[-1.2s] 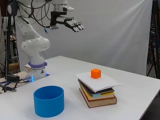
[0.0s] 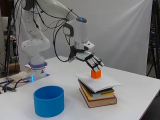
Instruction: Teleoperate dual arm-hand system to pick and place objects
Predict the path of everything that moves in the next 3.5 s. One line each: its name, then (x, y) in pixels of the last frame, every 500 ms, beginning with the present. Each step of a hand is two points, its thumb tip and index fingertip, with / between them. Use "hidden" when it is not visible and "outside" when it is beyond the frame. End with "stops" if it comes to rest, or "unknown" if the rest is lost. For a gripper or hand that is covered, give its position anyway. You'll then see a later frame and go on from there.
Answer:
orange cube: (96, 73) (89, 61) (81, 49) (74, 37) (59, 66) (54, 87) (49, 99) (44, 101)
five-fingered robot hand: (98, 67)/(103, 65) (90, 55)/(95, 54) (82, 44)/(86, 43) (74, 32)/(78, 32) (60, 62)/(63, 62) (58, 75)/(57, 78) (66, 65)/(62, 73) (77, 35)/(79, 40)

